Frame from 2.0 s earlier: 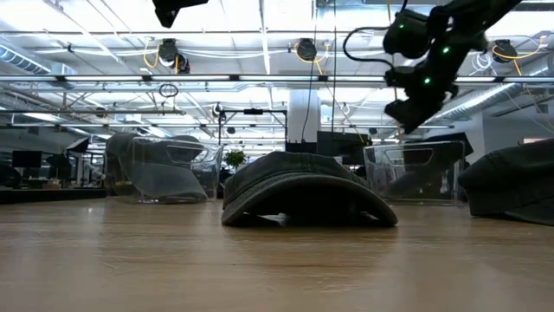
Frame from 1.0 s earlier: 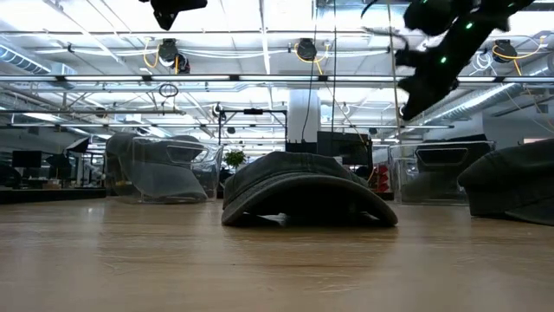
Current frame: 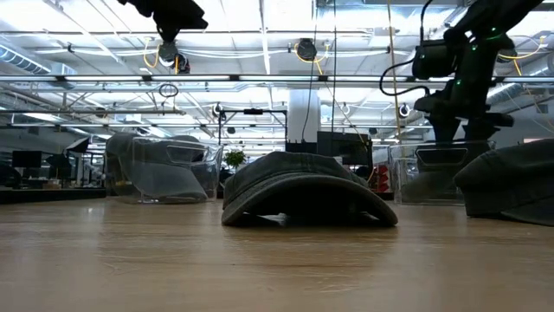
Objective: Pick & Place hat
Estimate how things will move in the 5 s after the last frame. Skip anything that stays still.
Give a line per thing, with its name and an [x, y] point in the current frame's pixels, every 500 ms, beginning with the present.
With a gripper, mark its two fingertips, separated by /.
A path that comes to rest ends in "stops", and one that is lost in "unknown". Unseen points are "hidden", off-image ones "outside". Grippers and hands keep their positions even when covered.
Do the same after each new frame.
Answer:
dark green cap: [447, 170] [421, 156] [409, 150] [405, 157] [378, 162] [351, 168] stops
dark green cap: [307, 191] [307, 191] [295, 191] [277, 192] stops
clear plastic bin: [441, 173] [423, 172] [415, 170] [408, 170] [375, 171] [343, 172] [346, 171] [349, 171] [351, 171] [346, 171] [342, 172]
robot's right gripper: [437, 156]/[460, 160] [398, 133]/[399, 133] [423, 121]/[423, 121] [405, 133]/[405, 133] [383, 163]/[383, 163] [374, 177]/[374, 177] [373, 160]/[372, 156] [360, 118]/[363, 112] [363, 138]/[363, 138] [367, 179]/[367, 179] [348, 134]/[348, 134]

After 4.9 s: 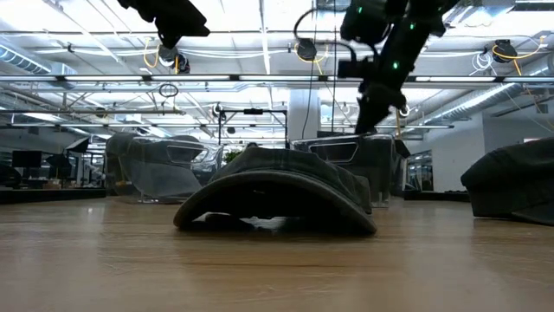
dark green cap: [355, 167] [355, 169] [355, 172] [355, 175] [355, 175] [359, 175] [379, 178] [390, 179] stops
dark green cap: [526, 183] [526, 183] [526, 183] [526, 183] [526, 183] [526, 183] [526, 183] [526, 183] [526, 183] [528, 174] [529, 163]
clear plastic bin: [342, 172] [342, 172] [342, 172] [342, 172] [342, 172] [347, 172] [378, 170] [395, 169] stops
robot's right gripper: [354, 147]/[354, 147] [354, 170]/[354, 170] [359, 177]/[359, 177] [349, 147]/[349, 147] [352, 186]/[352, 186] [350, 162]/[350, 162] [375, 195]/[375, 195] [354, 141]/[354, 141] outside outside outside

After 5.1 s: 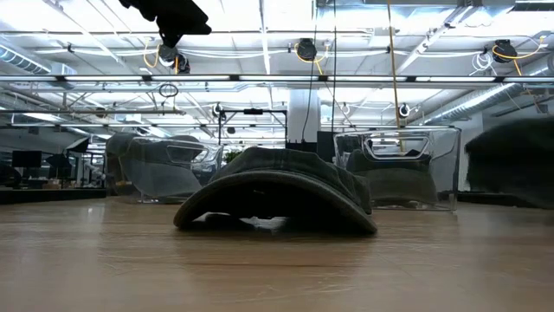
dark green cap: [530, 161] [541, 185] [528, 185] [528, 185] [534, 187] [522, 161] [470, 73] [426, 55] [398, 102] [395, 128] [395, 150]
robot's right gripper: outside outside outside [540, 132]/[505, 143] outside/[512, 184] outside outside [353, 16]/[353, 16] [367, 72]/[367, 72] [381, 95]/[381, 95] [380, 137]/[380, 137]

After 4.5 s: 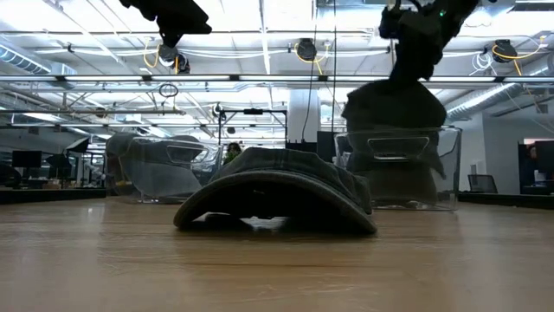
dark green cap: [392, 180] [397, 181] [399, 181] [399, 181] [399, 181] [415, 182] [423, 183] stops
dark green cap: [395, 128] [395, 150] [395, 156] [395, 154] [396, 157] [412, 160] [418, 160] stops
clear plastic bin: [397, 169] [402, 169] [404, 169] [404, 169] [404, 169] [425, 170] [433, 170] stops
robot's right gripper: [381, 95]/[381, 95] [380, 137]/[380, 137] [377, 135]/[379, 136] [357, 80]/[360, 88] [340, 138]/[340, 138] [360, 161]/[360, 161] [363, 163]/[363, 163] [339, 46]/[339, 46] [339, 27]/[326, 52] [341, 128]/[319, 129] [331, 178]/[294, 152]

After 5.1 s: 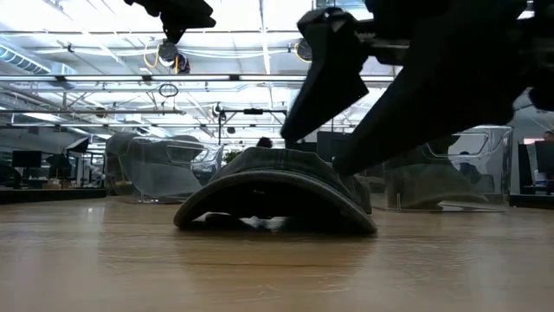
dark green cap: [424, 184] [424, 184] [424, 184] [424, 184] [424, 184] [424, 184] [424, 184] [424, 184] [428, 184] [436, 184] [441, 185]
dark green cap: [417, 158] [417, 158] [417, 158] [417, 158] [417, 158] [417, 158] [417, 159] [417, 159] [421, 161] [428, 164] [433, 166]
dark green cap: [277, 192] [267, 189] [257, 186] [268, 136] [294, 52] [328, 34] [366, 59] [404, 84] [421, 97] [424, 103] [425, 115]
clear plastic bin: [433, 170] [433, 170] [433, 170] [433, 170] [433, 170] [433, 170] [433, 170] [433, 170] [438, 170] [447, 171] [455, 171]
robot's right gripper: [327, 185]/[287, 156] [293, 226]/[277, 186] [289, 203]/[288, 186] [281, 159]/[281, 159] outside outside outside [443, 32]/[443, 32] [446, 86]/[446, 86] [431, 61]/[431, 61] [446, 73]/[446, 73]

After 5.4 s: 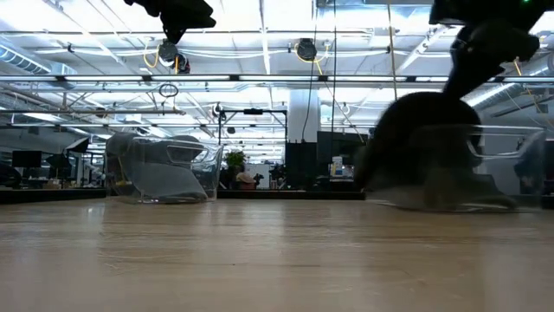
dark green cap: [441, 186] [329, 191] stops
dark green cap: [433, 166] [322, 165] [323, 166] [323, 167] [324, 168] [324, 168] stops
dark green cap: [419, 144] [324, 69] [323, 91] [322, 113] [322, 131] [322, 136] [320, 139] [316, 144] stops
clear plastic bin: [455, 170] [342, 159] stops
robot's right gripper: [444, 113]/[444, 113] [372, 56]/[372, 56] [368, 47]/[368, 47] [369, 95]/[369, 95] [379, 122]/[378, 120] [382, 99]/[374, 91] [349, 91]/[349, 91] [338, 168]/[338, 168] [336, 105]/[336, 105] [387, 76]/[387, 76] [405, 91]/[405, 91]

